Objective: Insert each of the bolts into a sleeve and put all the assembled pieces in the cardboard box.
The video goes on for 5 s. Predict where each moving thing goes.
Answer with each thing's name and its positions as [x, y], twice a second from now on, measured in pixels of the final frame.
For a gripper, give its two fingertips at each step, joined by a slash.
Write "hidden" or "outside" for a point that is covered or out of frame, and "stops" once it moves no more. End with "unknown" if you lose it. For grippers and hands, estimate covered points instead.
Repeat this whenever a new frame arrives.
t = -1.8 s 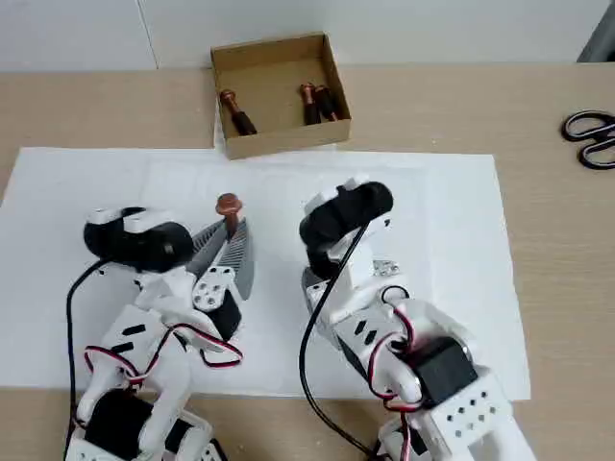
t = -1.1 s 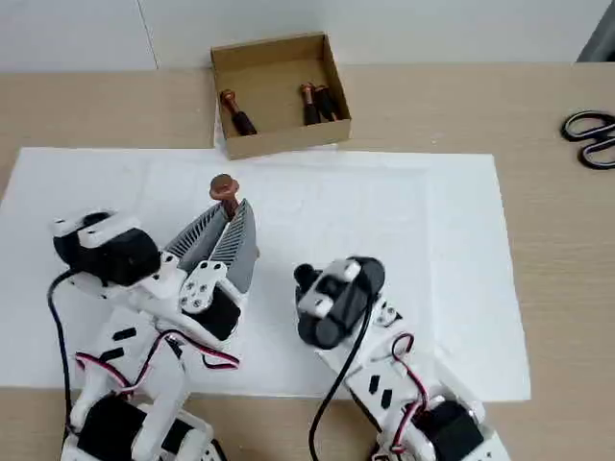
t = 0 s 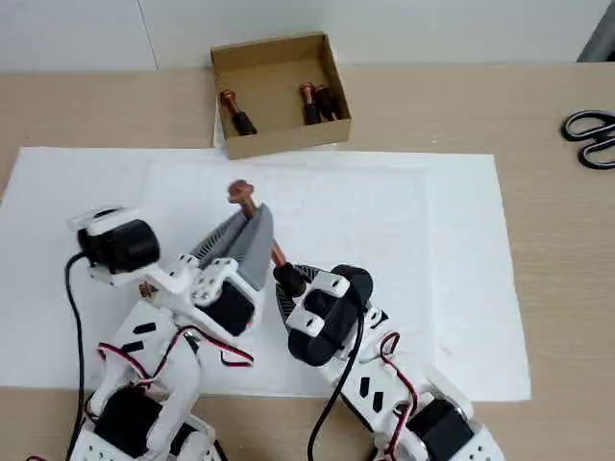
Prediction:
copper bolt: [259, 225] [270, 226] [277, 229] [278, 232] [282, 238] [287, 250] [292, 262] [296, 269] [298, 272] hidden [316, 279]
black sleeve: [290, 279] [300, 274] [305, 270] [302, 273] [299, 278] hidden hidden hidden [303, 272] [308, 277] [307, 280]
left gripper: [244, 210]/[264, 205] [254, 212]/[276, 208] [262, 214]/[283, 211] [264, 217]/[284, 215] [268, 224]/[288, 222] [273, 236]/[296, 234] [279, 248]/[303, 246] [278, 252]/[315, 255] [273, 242]/[317, 251] [257, 219]/[296, 226] [215, 178]/[254, 176]
right gripper: [279, 286]/[300, 267] [288, 281]/[310, 264] [292, 279]/[315, 261] [289, 282]/[312, 262] [287, 286]/[308, 264] [289, 283]/[311, 263] [291, 281]/[313, 262] [292, 279]/[314, 262] [292, 279]/[315, 261] [294, 280]/[316, 261] [304, 282]/[327, 266]

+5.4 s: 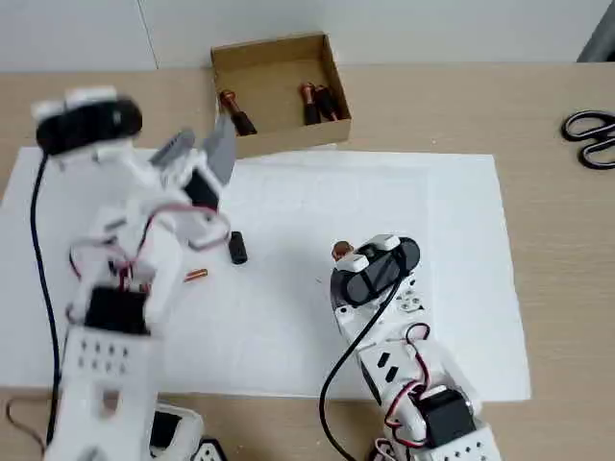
copper bolt: [348, 271] [359, 216] [345, 146] [322, 111] hidden hidden hidden [289, 110] hidden hidden [289, 110]
black sleeve: hidden [362, 213] [346, 153] hidden hidden hidden hidden [290, 116] hidden hidden [290, 116]
left gripper: [189, 131]/[226, 116] [201, 105]/[237, 90] [205, 111]/[242, 99] [207, 116]/[244, 105] [209, 127]/[245, 119] [200, 145]/[234, 135] [187, 149]/[221, 137] [187, 152]/[220, 142] [183, 177]/[224, 168] [112, 195]/[151, 183] [71, 213]/[110, 200]
right gripper: [334, 274]/[358, 264] [346, 233]/[371, 223] [333, 162]/[357, 154] [311, 117]/[334, 112] [296, 87]/[319, 83] [278, 114]/[300, 109] [273, 118]/[304, 109] [285, 129]/[316, 120] [270, 150]/[302, 139] [269, 192]/[301, 179] [254, 212]/[286, 198]

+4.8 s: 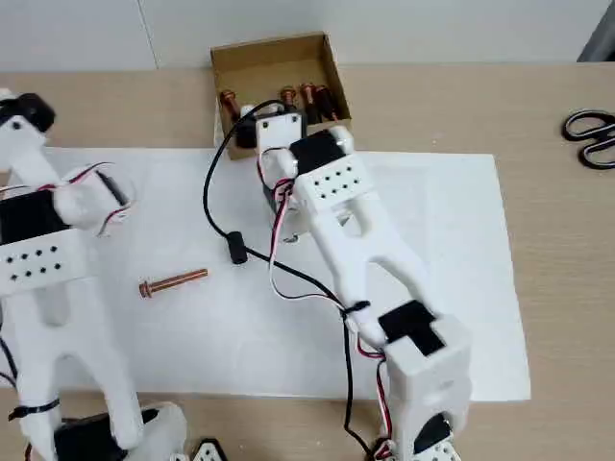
copper bolt: [173, 281] [173, 281] [173, 281] [173, 281] [173, 281] [161, 283] [150, 285] stops
white paper sheet: [250, 272] [250, 272] [250, 272] [250, 272] [250, 272] [241, 274] [233, 277] stops
left gripper: [70, 208]/[109, 196] [73, 219]/[112, 206] [74, 224]/[113, 210] [74, 224]/[113, 210] [74, 224]/[113, 210] [74, 224]/[113, 210] [74, 224]/[113, 210] [74, 224]/[113, 210] [74, 224]/[113, 210] [82, 221]/[118, 207] [96, 235]/[128, 219]
right gripper: [269, 204]/[301, 190] [232, 224]/[264, 209] [216, 237]/[248, 222] [216, 248]/[247, 233] [216, 257]/[246, 242] [213, 255]/[238, 243] [212, 251]/[232, 241] [219, 240]/[239, 230] [226, 230]/[246, 219] [247, 210]/[269, 201] [276, 198]/[298, 190]

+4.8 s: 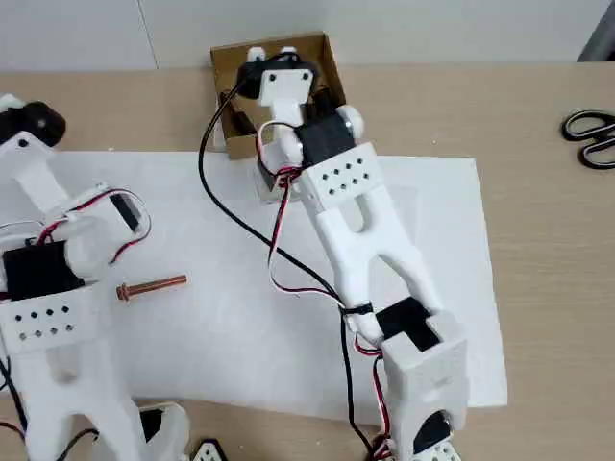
left gripper: [90, 222]/[125, 208] [104, 255]/[134, 234] [122, 288]/[144, 261] [128, 300]/[147, 271] [132, 302]/[147, 270] [132, 303]/[146, 273] [129, 307]/[140, 276] [133, 304]/[141, 277] [136, 300]/[142, 278] [137, 297]/[143, 281] [137, 296]/[144, 283]
right gripper: [268, 193]/[290, 185] [287, 205]/[309, 197] [288, 206]/[310, 199] [290, 206]/[312, 198] [297, 202]/[319, 194] [310, 194]/[332, 187] stops

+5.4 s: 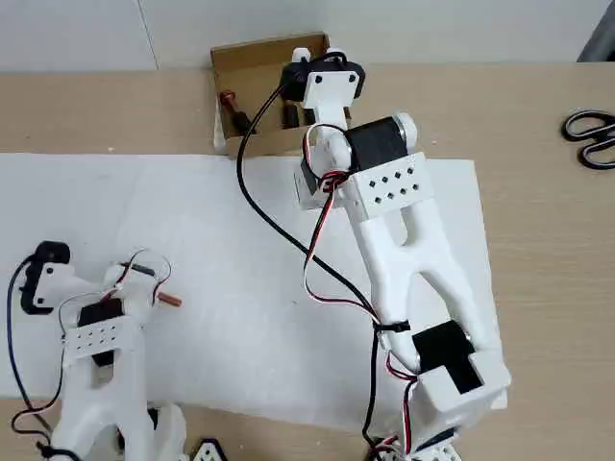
copper bolt: [148, 292] [146, 227] [150, 150] [164, 131] [189, 240] [194, 249] [198, 247] [201, 255] [204, 263] stops
left gripper: [137, 295]/[144, 281] [134, 229]/[142, 216] [138, 149]/[153, 142] [153, 128]/[171, 123] [182, 228]/[197, 227] [186, 250]/[203, 251] [189, 251]/[206, 253] [193, 256]/[209, 258] [196, 261]/[213, 264] [198, 258]/[214, 261] [199, 254]/[215, 256]
right gripper: [307, 194]/[329, 187] [307, 194]/[329, 187] [309, 188]/[332, 181] [314, 189]/[337, 182] [321, 197]/[344, 190] [331, 193]/[354, 187] stops

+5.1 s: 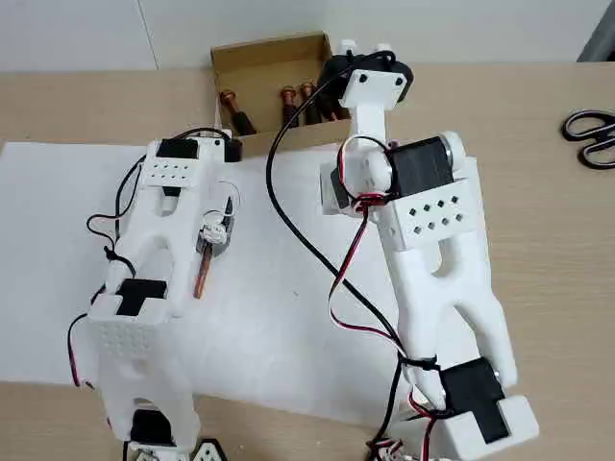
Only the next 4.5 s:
copper bolt: [206, 261] [204, 254] [204, 215] [184, 193] [149, 192] [179, 220] [209, 249] [226, 262] [248, 273] [242, 272]
black sleeve: hidden hidden hidden hidden [340, 261] [310, 278] [280, 294] [273, 296] [265, 302] [261, 306]
left gripper: [199, 253]/[215, 255] [198, 244]/[214, 246] [197, 203]/[214, 205] [170, 176]/[189, 173] [125, 169]/[147, 161] [154, 204]/[175, 196] [183, 239]/[202, 230] [196, 250]/[217, 242] [218, 258]/[240, 252] [211, 259]/[235, 253]
right gripper: [333, 191]/[357, 185] [333, 191]/[357, 185] [336, 189]/[359, 184] [334, 221]/[357, 214] [328, 275]/[353, 266] [299, 290]/[323, 277] [271, 305]/[293, 287] [264, 306]/[285, 287] [254, 312]/[279, 291] [252, 316]/[275, 294]

